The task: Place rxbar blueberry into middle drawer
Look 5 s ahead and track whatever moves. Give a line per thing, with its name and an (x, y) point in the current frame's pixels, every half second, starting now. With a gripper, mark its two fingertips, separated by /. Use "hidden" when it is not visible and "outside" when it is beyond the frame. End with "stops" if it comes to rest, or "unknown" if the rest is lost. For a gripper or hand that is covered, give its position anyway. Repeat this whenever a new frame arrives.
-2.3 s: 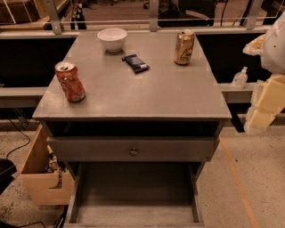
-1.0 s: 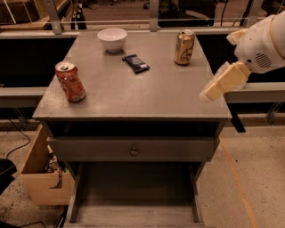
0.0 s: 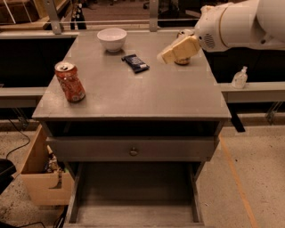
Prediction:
robot gripper with cream fingers: (159, 59)/(202, 10) (154, 59)/(197, 12) (141, 64)/(182, 23) (129, 69)/(167, 36) (126, 70)/(162, 41) (125, 69)/(160, 43) (122, 69)/(157, 45) (120, 70)/(155, 49) (119, 71)/(154, 52) (121, 69)/(152, 53) (127, 64)/(145, 55)

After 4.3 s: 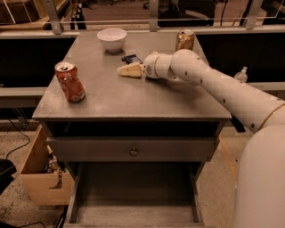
dark blue RXBAR snack bar: (136, 63) (137, 61) (137, 60) (137, 60) (137, 60) (137, 57) (136, 55) (134, 33) (140, 10) (154, 11) (172, 26)
robot gripper with cream fingers: (118, 71)/(154, 53) (125, 66)/(147, 54) (132, 61)/(141, 56) (132, 61)/(141, 56) (132, 61)/(141, 56) (131, 58)/(140, 53) (130, 56)/(139, 50) (127, 34)/(136, 28) (131, 12)/(142, 5) (147, 14)/(159, 6) (165, 29)/(179, 17)

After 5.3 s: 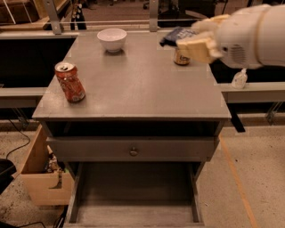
dark blue RXBAR snack bar: (185, 39) (203, 92) (201, 132) (196, 150) (193, 157) (190, 163) (186, 179) (175, 194) (162, 207) (148, 205) (138, 199)
robot gripper with cream fingers: (178, 44)/(193, 28) (198, 98)/(211, 81) (196, 138)/(207, 124) (191, 156)/(201, 144) (189, 162)/(198, 150) (186, 168)/(195, 156) (182, 184)/(189, 171) (172, 200)/(176, 186) (159, 212)/(162, 197) (146, 211)/(148, 197) (134, 205)/(138, 191)

